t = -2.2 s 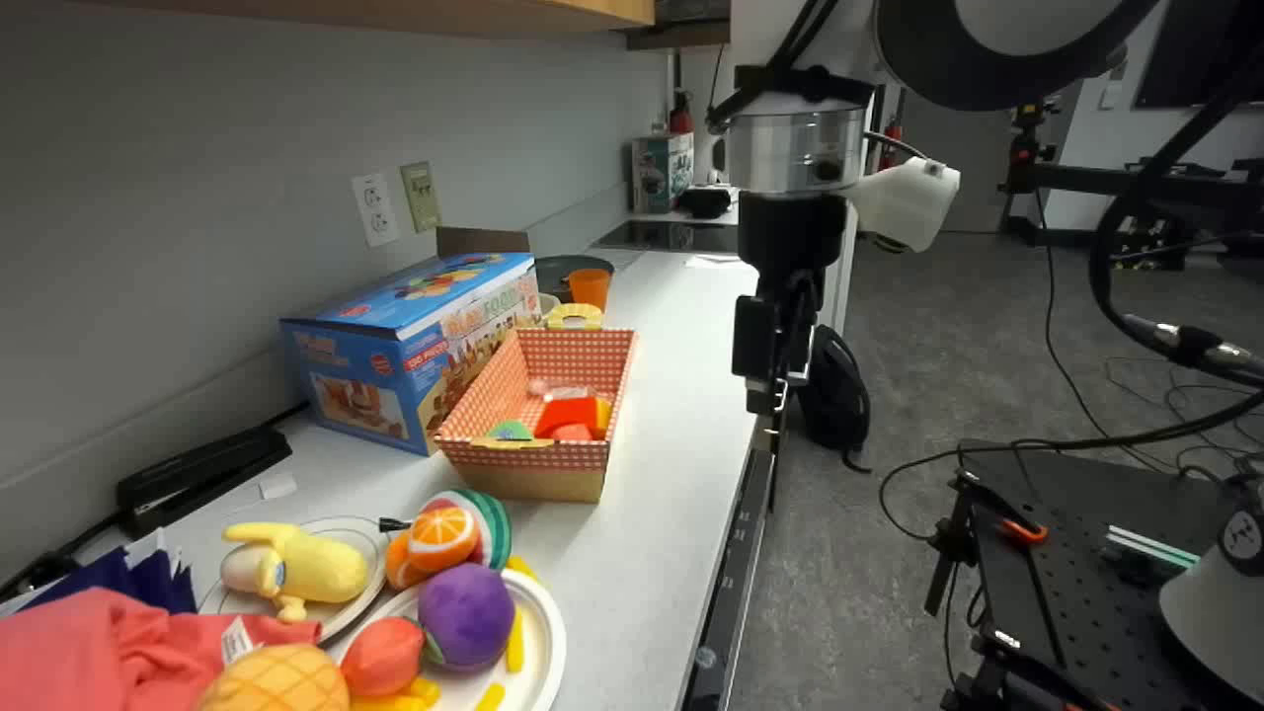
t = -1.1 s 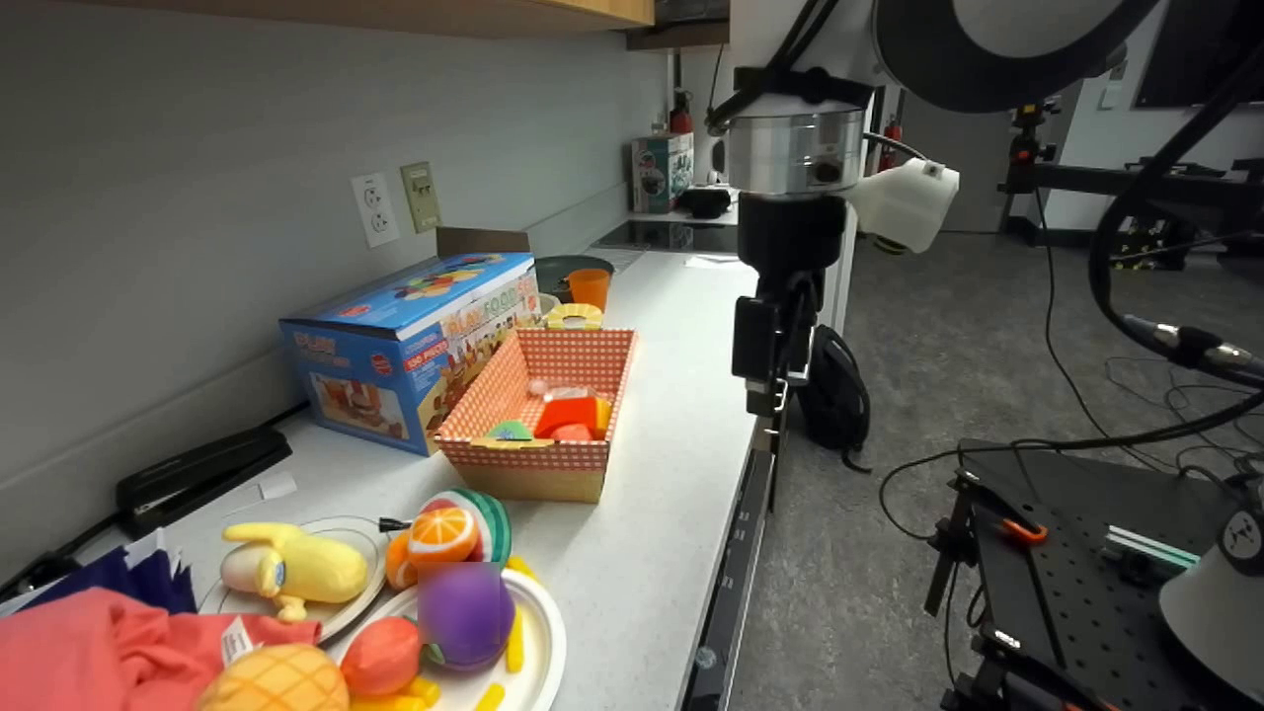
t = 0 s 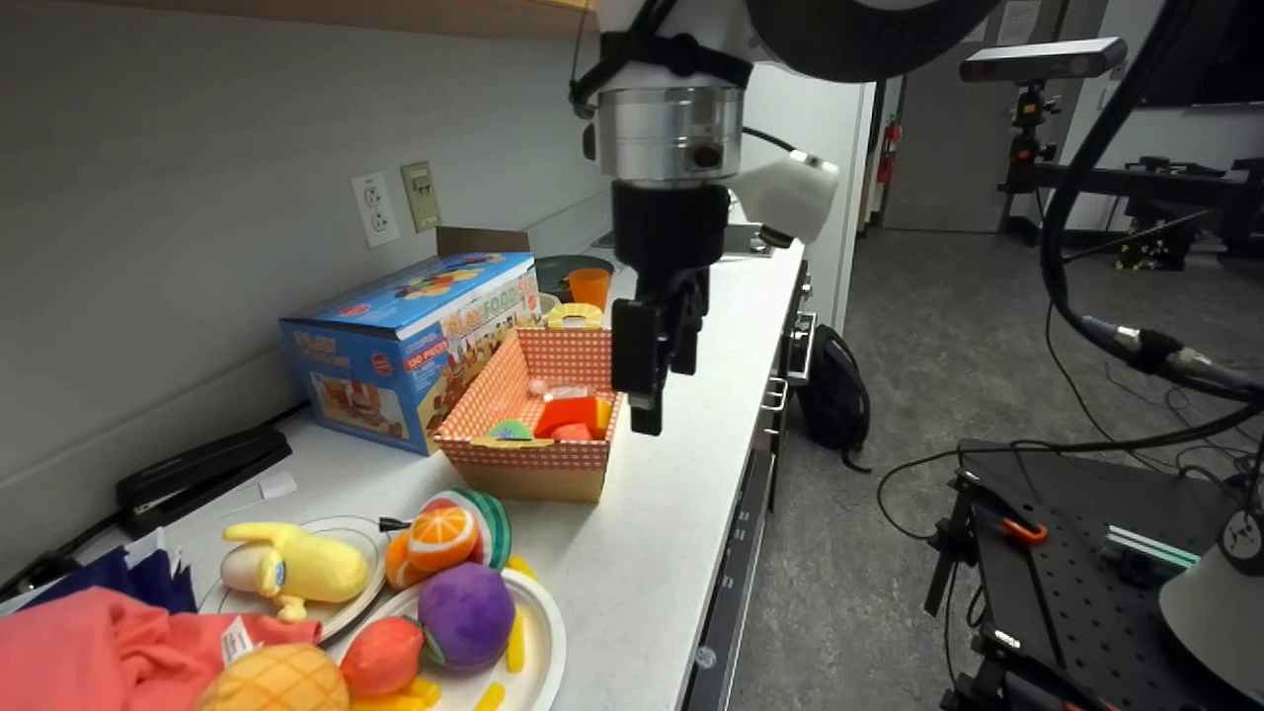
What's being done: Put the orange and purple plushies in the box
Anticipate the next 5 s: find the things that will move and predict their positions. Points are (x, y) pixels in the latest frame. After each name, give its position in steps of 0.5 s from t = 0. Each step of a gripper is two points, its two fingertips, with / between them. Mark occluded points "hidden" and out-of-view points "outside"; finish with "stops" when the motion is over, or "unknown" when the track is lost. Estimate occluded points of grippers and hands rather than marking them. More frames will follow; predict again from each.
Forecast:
orange plushie: (442, 537) (442, 537) (442, 537) (443, 537) (444, 537) (447, 490) (451, 413) (459, 338) (497, 335) (520, 344) (548, 371)
gripper: (681, 372)/(648, 427) (569, 430)/(537, 504) (476, 449)/(443, 526) (461, 472)/(428, 547) (452, 503)/(429, 556) (441, 517)/(433, 534) (406, 432)/(399, 444) (459, 327)/(451, 337) (492, 321)/(483, 330) (519, 332)/(509, 341) (549, 334)/(512, 361)

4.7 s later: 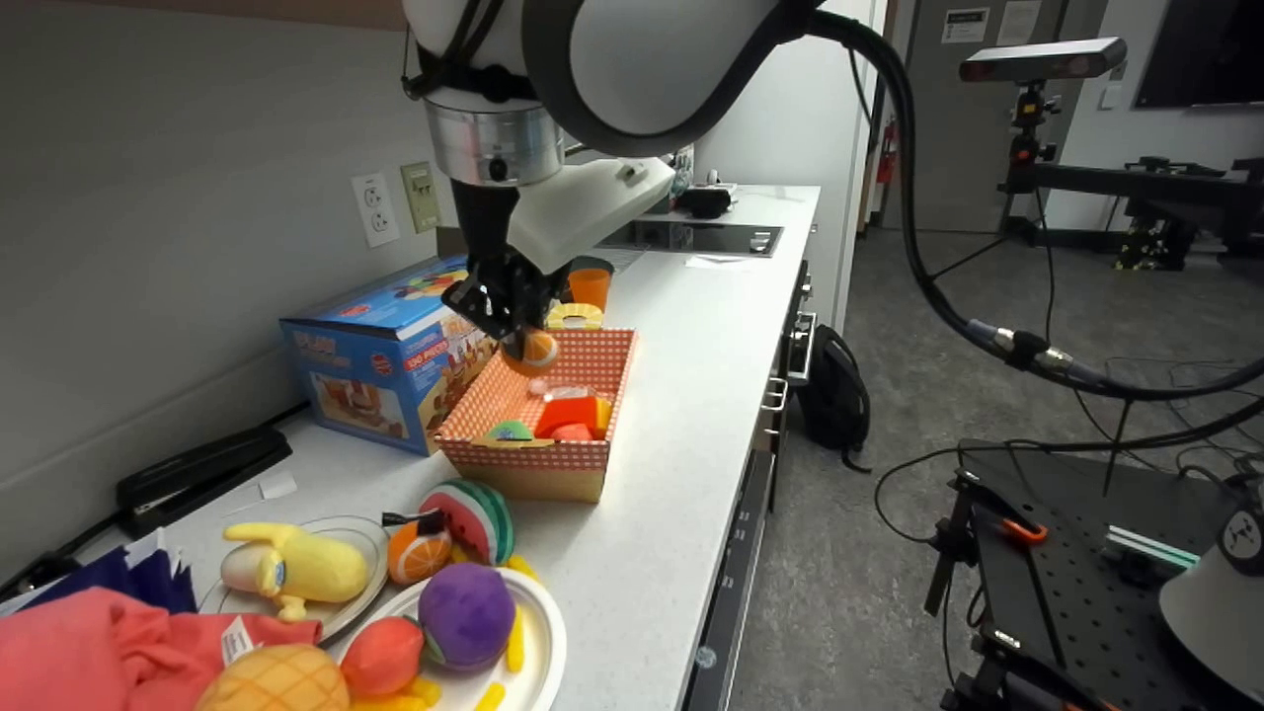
orange plushie: (529, 350) (564, 390) (570, 401) (573, 401) (575, 399) (575, 399) (575, 399) hidden hidden hidden (575, 399)
gripper: (532, 339)/(517, 350) (557, 324)/(503, 362) (559, 315)/(492, 362) (560, 366)/(501, 424) (558, 456)/(524, 550) (521, 478)/(501, 573) (514, 481)/(495, 575) (516, 480)/(499, 569) (459, 513)/(443, 605) (441, 578)/(429, 679) (472, 556)/(467, 643)

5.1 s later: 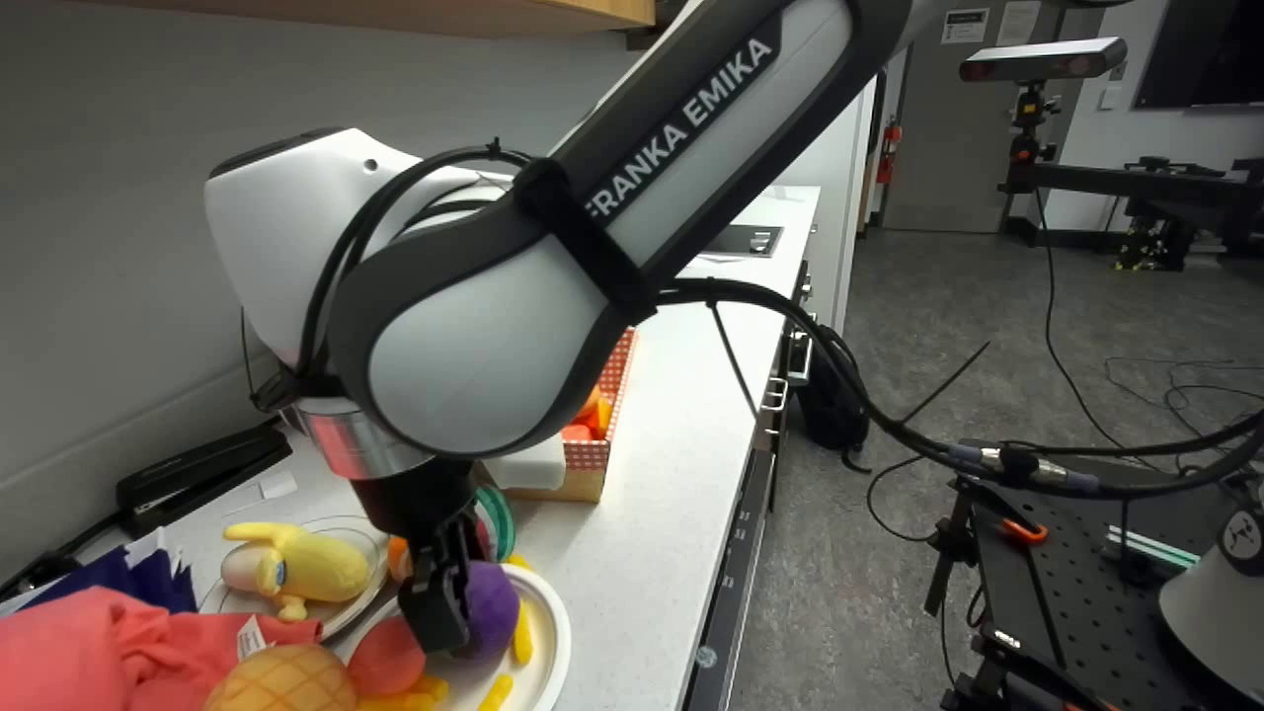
purple plushie: (470, 614) (460, 604) (431, 502) (463, 394) (491, 344) (516, 324) (545, 331) (575, 344) (590, 362) (539, 397) (541, 397)
red toy fruit: (387, 656) (385, 654) (438, 634) (464, 607) (471, 598) stops
gripper: (473, 559)/(468, 641) (458, 580)/(456, 615) (430, 486)/(428, 502) (460, 358)/(456, 372) (484, 343)/(480, 357) (508, 317)/(502, 329) (570, 285)/(563, 294) (596, 291)/(585, 301) (608, 286)/(569, 317) (591, 257)/(532, 295) (584, 256)/(517, 296)

